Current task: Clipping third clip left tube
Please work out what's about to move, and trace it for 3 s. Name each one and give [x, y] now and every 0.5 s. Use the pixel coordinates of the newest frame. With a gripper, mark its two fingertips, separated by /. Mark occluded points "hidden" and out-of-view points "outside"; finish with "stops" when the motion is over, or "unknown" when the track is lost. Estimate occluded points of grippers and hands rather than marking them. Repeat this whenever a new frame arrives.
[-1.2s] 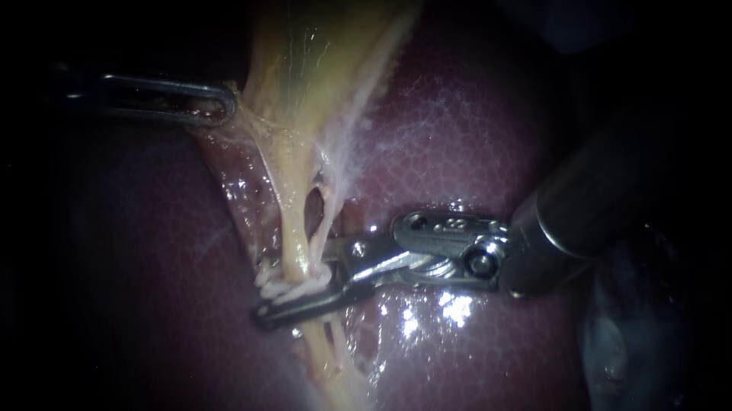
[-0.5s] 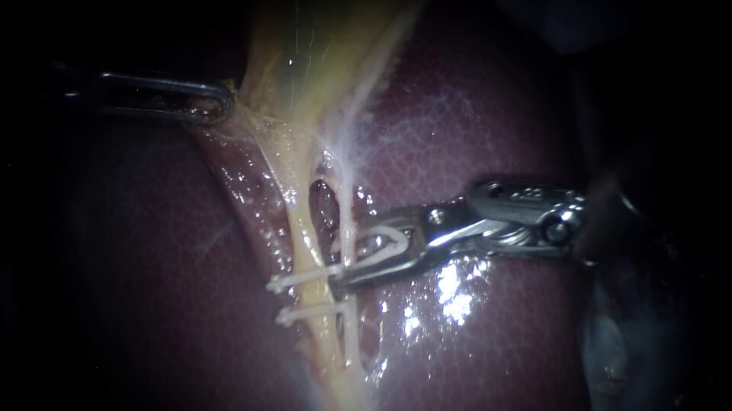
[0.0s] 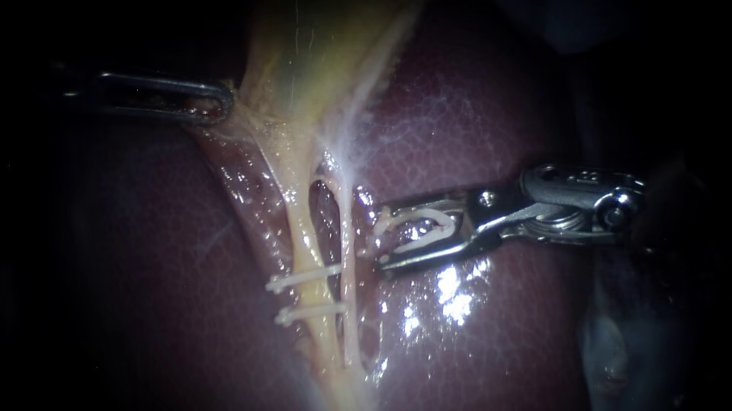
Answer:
white surgical clip: [416, 233] [389, 237] [361, 241] [330, 230] [297, 215] stops
right gripper: [376, 266]/[381, 217] [349, 271]/[355, 222] [322, 276]/[329, 227] [289, 262]/[295, 217] [255, 242]/[258, 203] [250, 236]/[253, 204] [247, 223]/[250, 210]

